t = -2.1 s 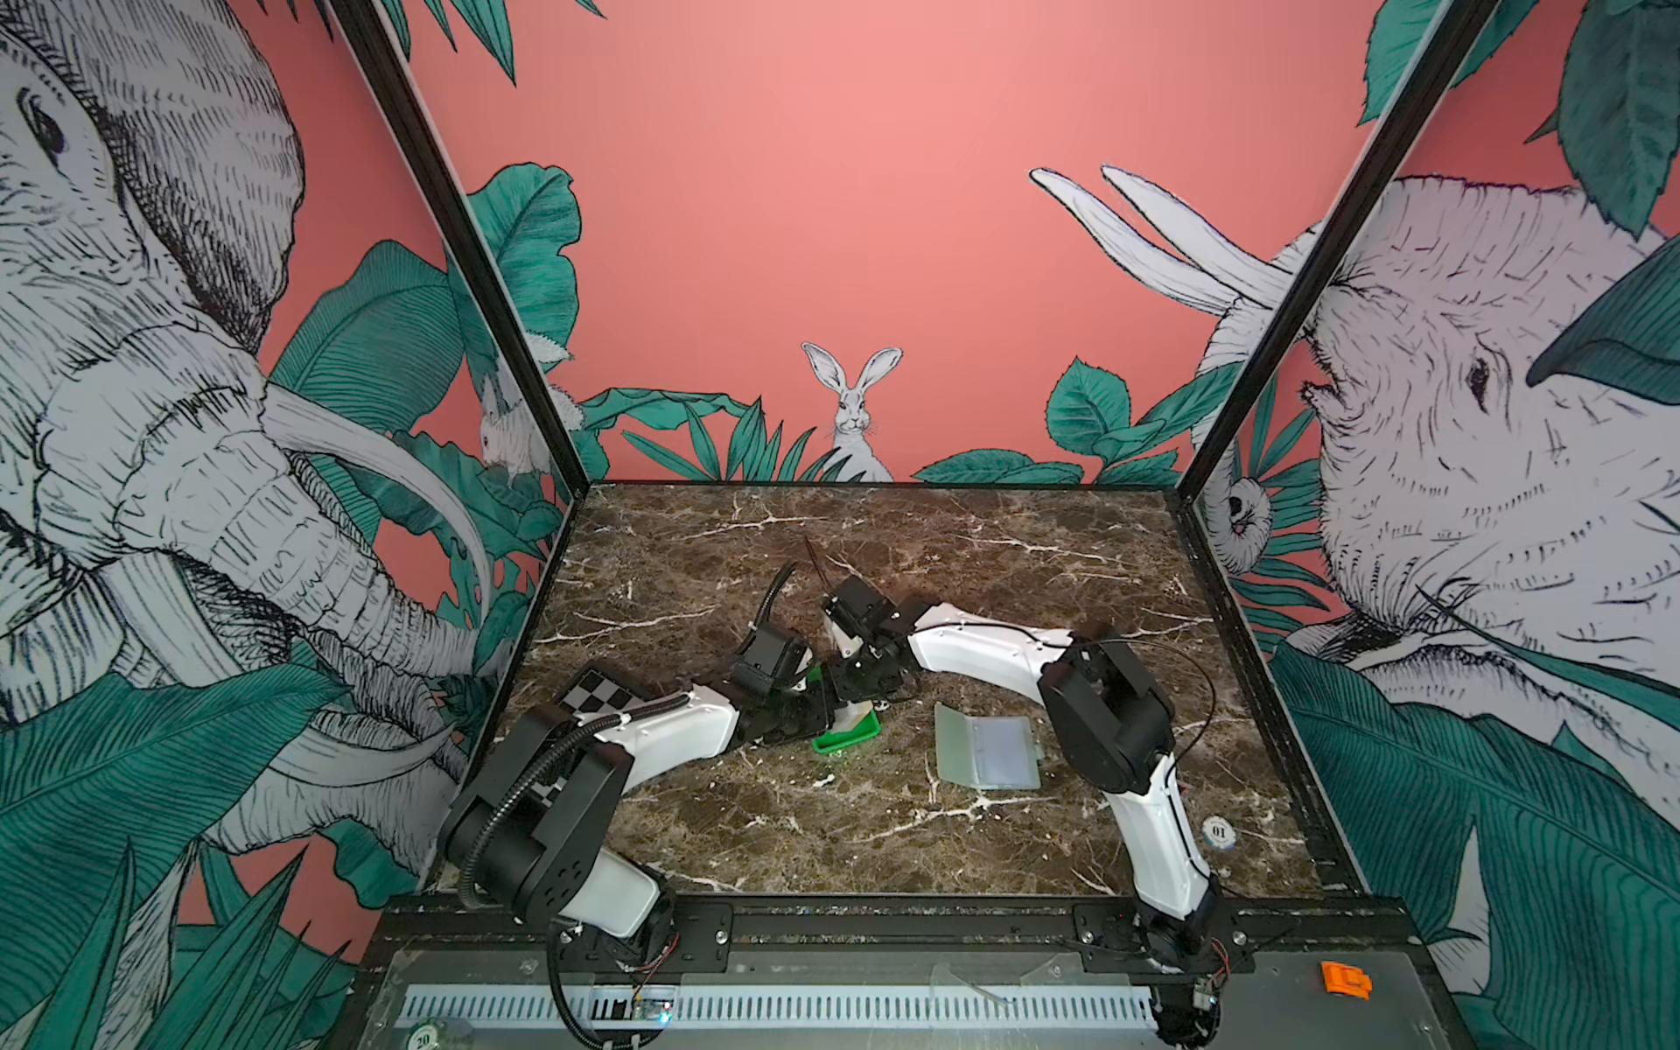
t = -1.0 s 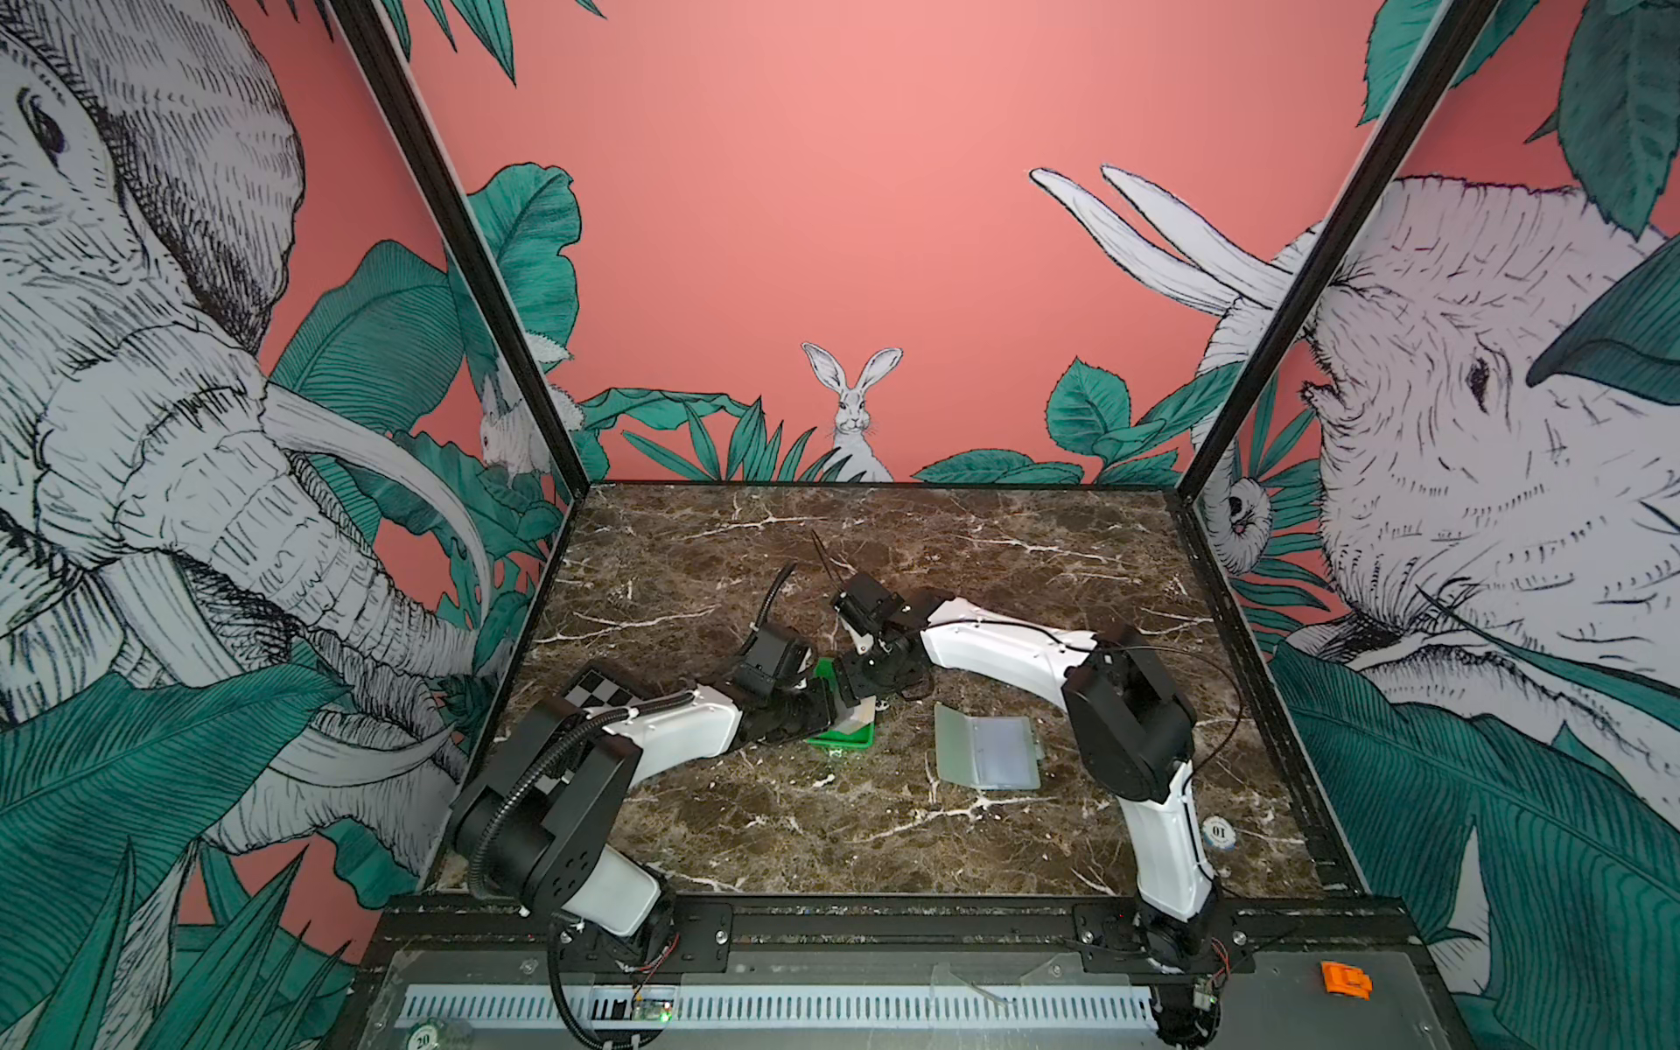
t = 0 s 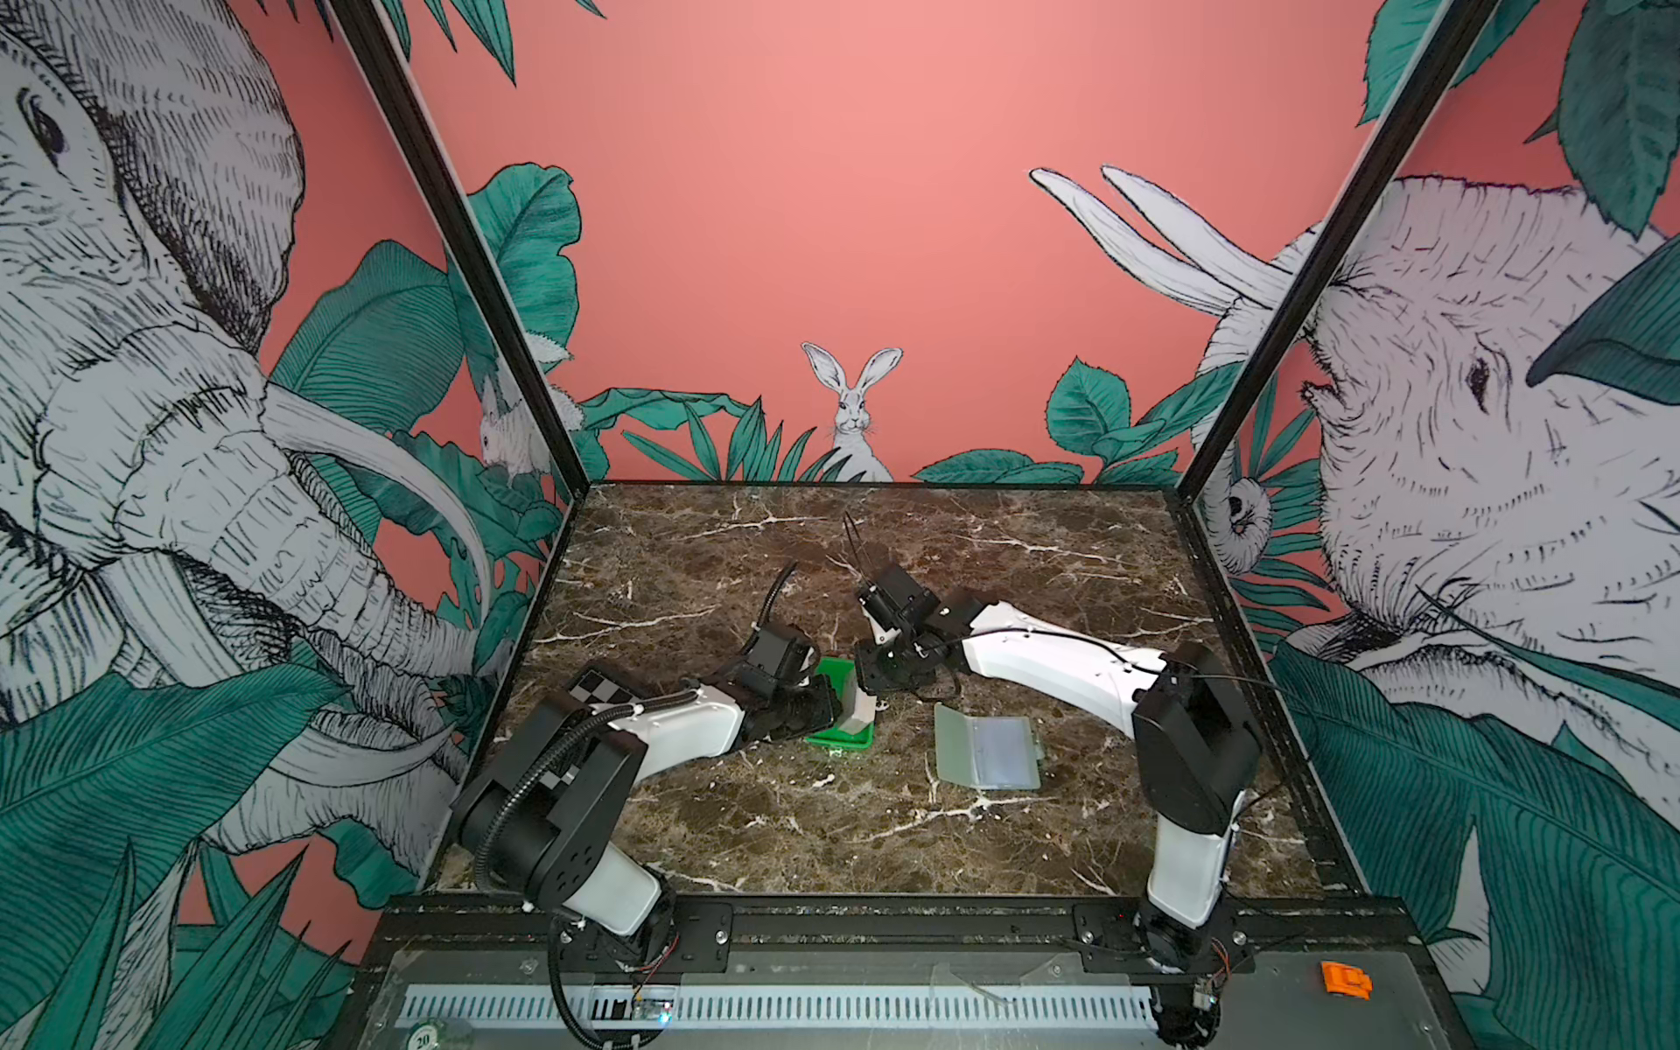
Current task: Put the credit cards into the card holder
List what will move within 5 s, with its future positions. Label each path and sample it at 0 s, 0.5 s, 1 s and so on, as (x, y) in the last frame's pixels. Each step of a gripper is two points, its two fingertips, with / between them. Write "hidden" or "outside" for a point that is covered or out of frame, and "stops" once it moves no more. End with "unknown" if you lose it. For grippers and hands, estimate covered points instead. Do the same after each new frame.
pale pink credit card: (858, 703) (858, 704) (858, 705) (858, 706) (870, 698) (896, 679) (921, 672) (933, 665) (933, 649) (928, 636) (923, 633)
robot's left gripper: (834, 712)/(842, 710) (834, 713)/(842, 710) (835, 713)/(842, 710) (834, 712)/(842, 709) (829, 705)/(840, 702) (848, 695)/(859, 693) (885, 685)/(894, 683) (897, 685)/(905, 682) (903, 668)/(908, 665) stops
robot's right gripper: (853, 680)/(867, 681) (845, 681)/(852, 682) (845, 691)/(848, 691) (844, 689)/(844, 689) (849, 689)/(849, 689) (884, 674)/(884, 674) (938, 655)/(939, 655) (945, 655)/(946, 655) (947, 633)/(947, 633) (945, 623)/(945, 623) (941, 620)/(941, 620)

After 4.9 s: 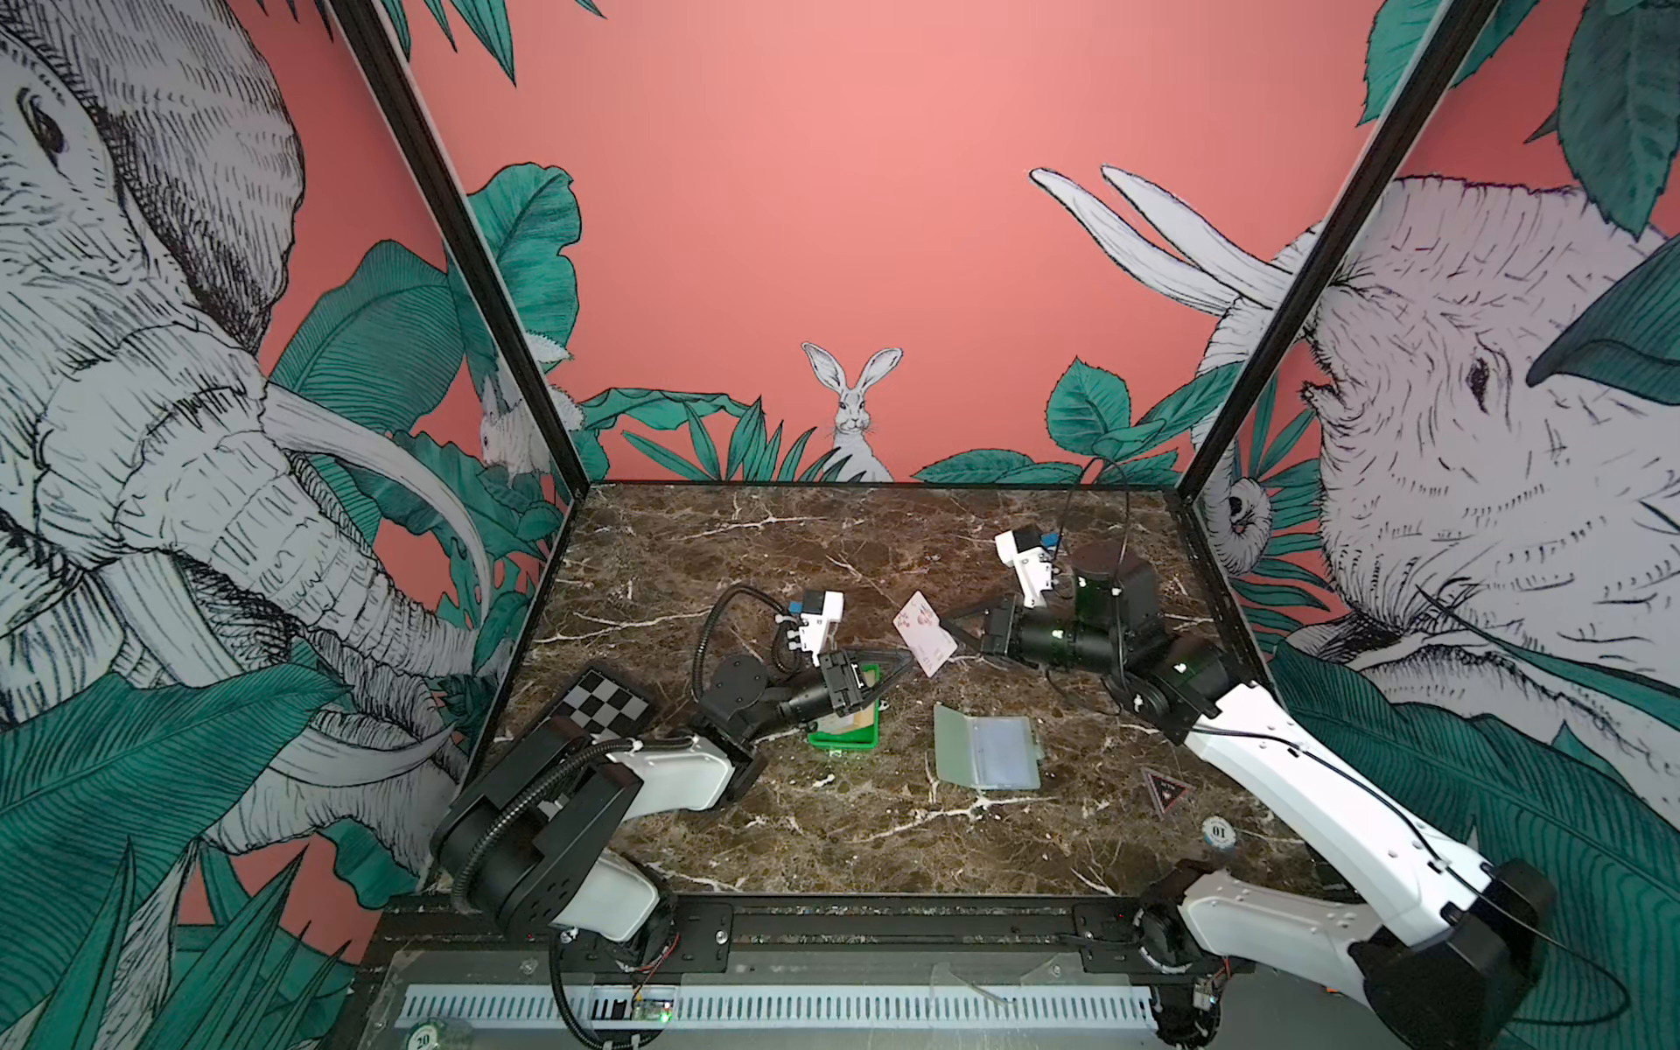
pale pink credit card: (924, 633) (920, 633) (916, 637) (918, 646) (941, 681) (965, 712) (960, 728) (958, 741) stops
robot's left gripper: (910, 661)/(911, 656) (913, 652)/(914, 647) (913, 647)/(913, 645) (913, 650)/(913, 650) (936, 691)/(936, 691) (964, 722)/(964, 722) (960, 741)/(960, 741) (961, 746)/(961, 746) stops
robot's right gripper: (942, 621)/(942, 621) (939, 624)/(939, 624) (938, 632)/(938, 632) (952, 645)/(952, 645) (999, 700)/(1004, 702) (1012, 752)/(1018, 753) (1024, 772)/(1030, 773) stops

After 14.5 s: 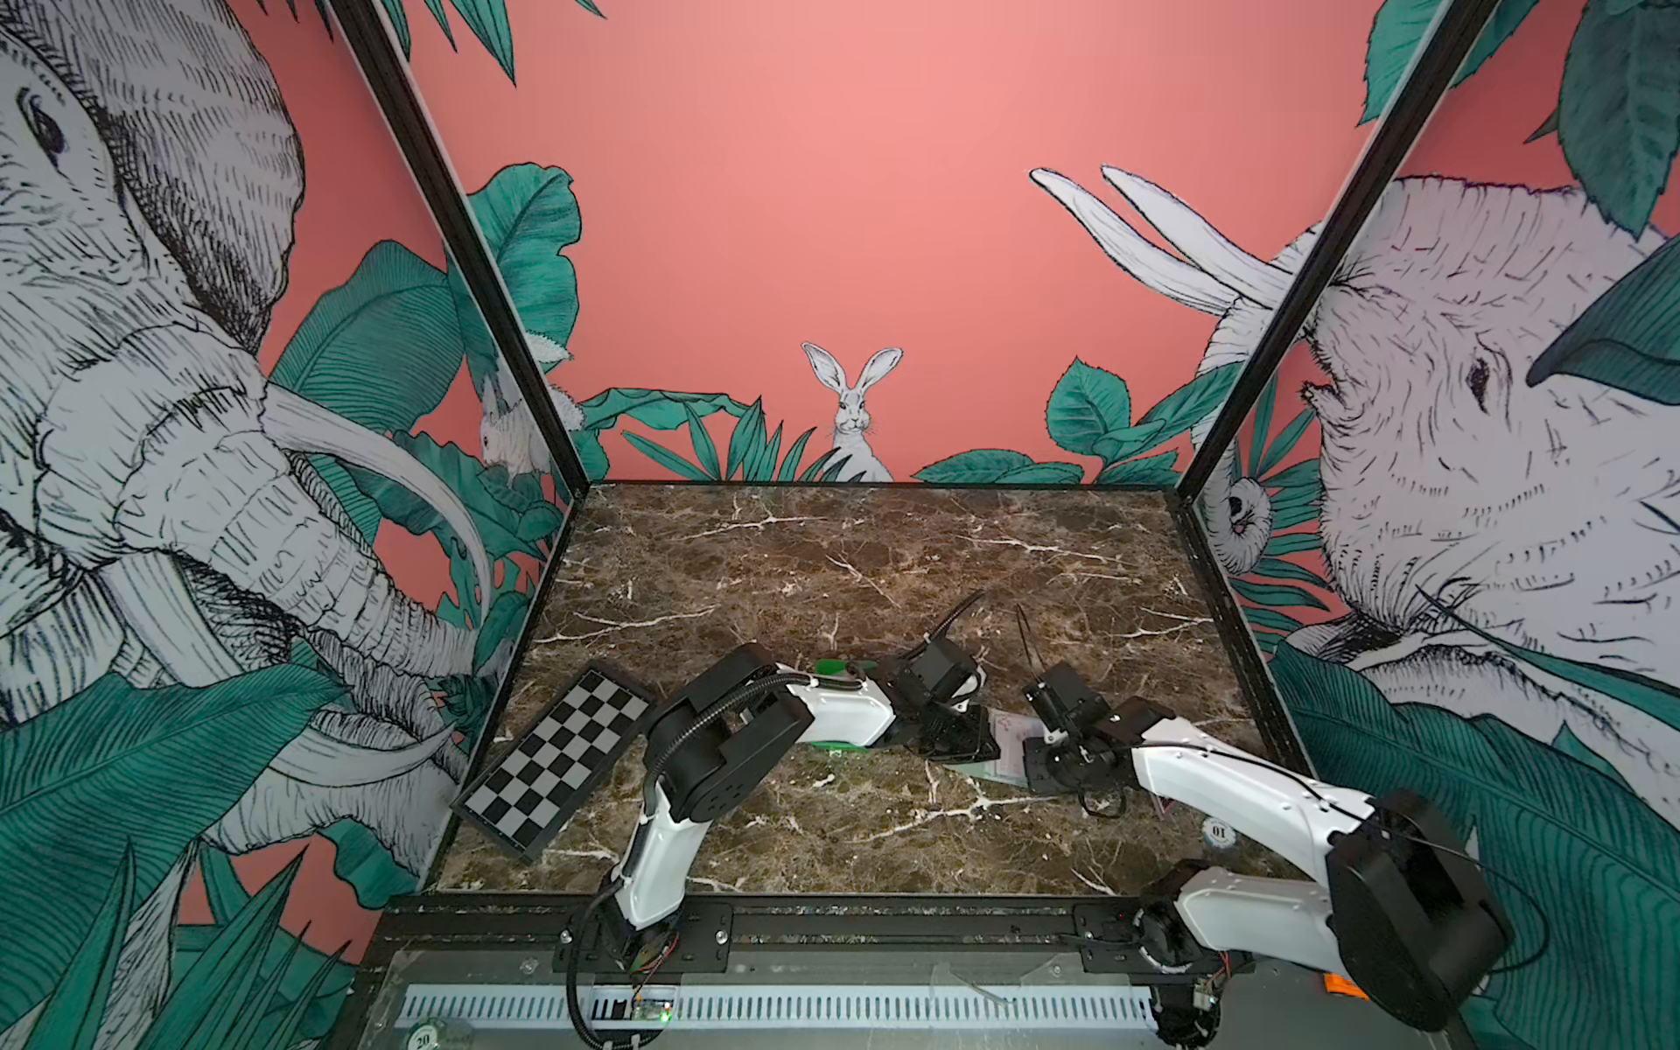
robot's left gripper: (993, 757)/(1000, 756) (963, 771)/(970, 770) (962, 760)/(974, 759) (960, 749)/(973, 748) (959, 753)/(973, 752) (960, 751)/(974, 750) (970, 742)/(984, 741) (971, 749)/(986, 748) (973, 755)/(988, 755) (952, 756)/(966, 757) (959, 760)/(968, 760)

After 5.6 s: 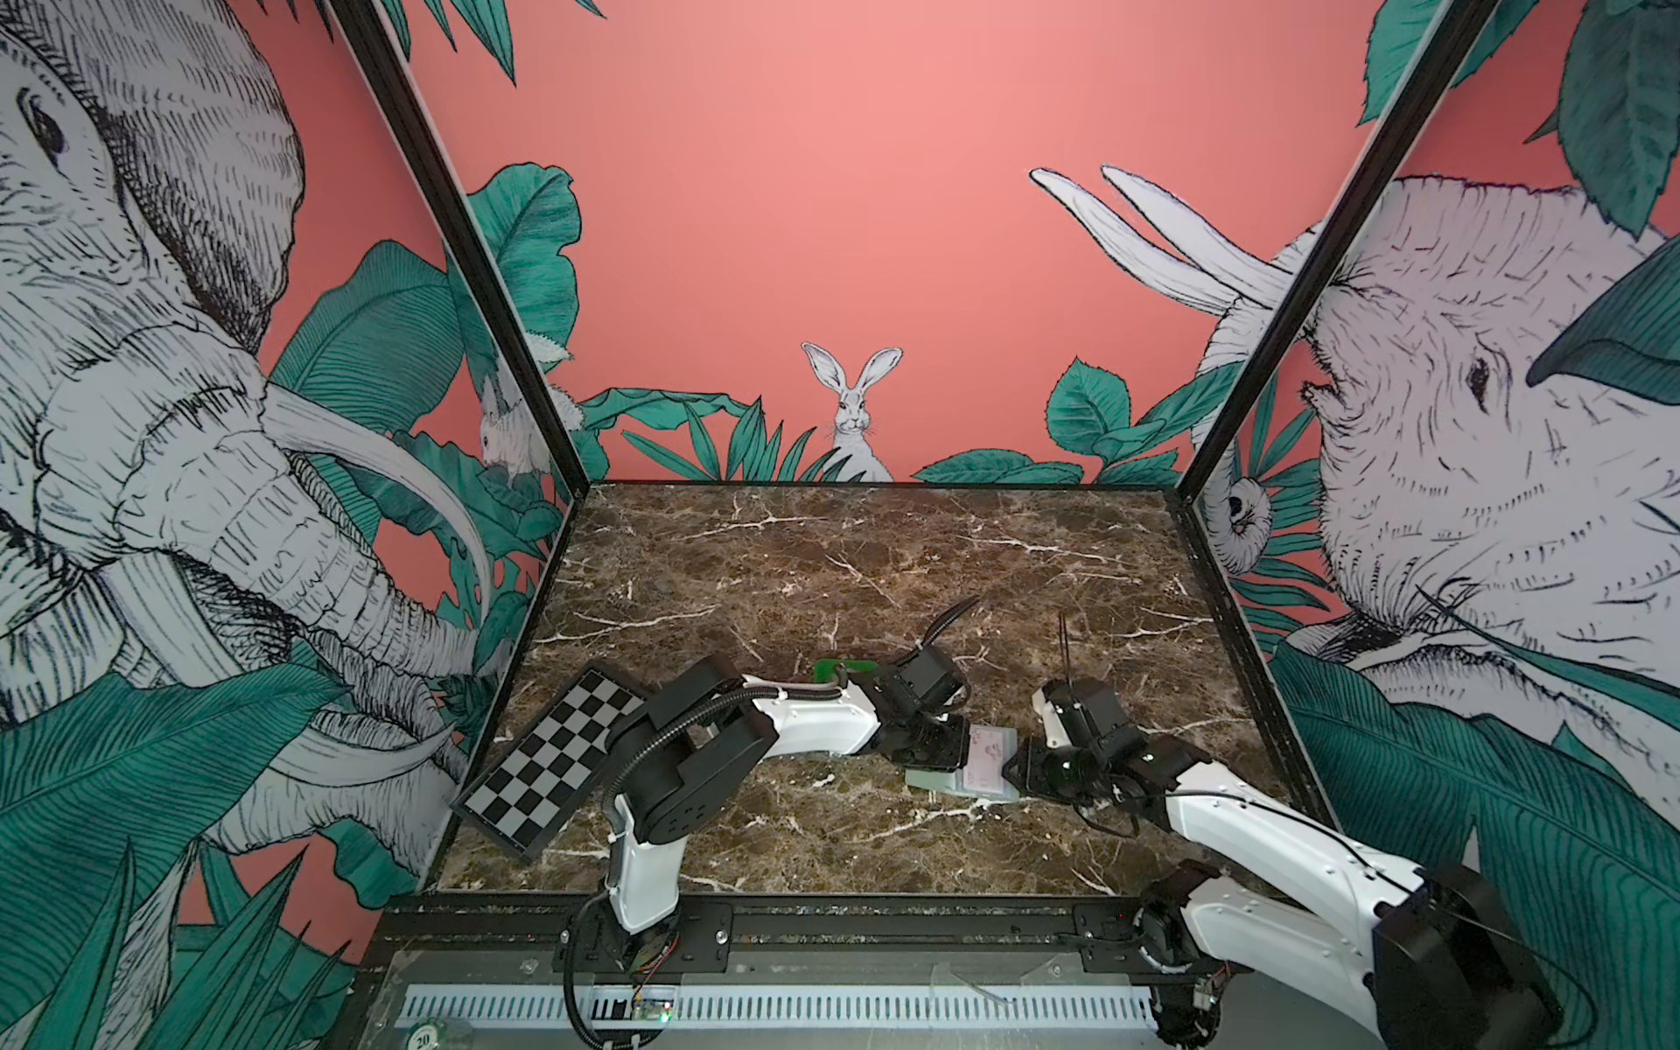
pale pink credit card: (984, 759) (984, 759) (984, 756) (982, 756) (979, 756) (952, 754) stops
robot's left gripper: (963, 762)/(967, 762) (964, 762)/(966, 763) (963, 759)/(969, 759) (945, 714)/(956, 713) (890, 695)/(902, 693) (838, 698)/(850, 695) (826, 705)/(832, 703) stops
robot's right gripper: (997, 773)/(1009, 777) (990, 770)/(1001, 774) (985, 760)/(993, 763) (965, 746)/(974, 749) (920, 735)/(932, 736) (879, 698)/(904, 701) (838, 691)/(879, 695) (826, 685)/(868, 689) (829, 692)/(868, 696) (840, 693)/(873, 694) (849, 693)/(885, 692)

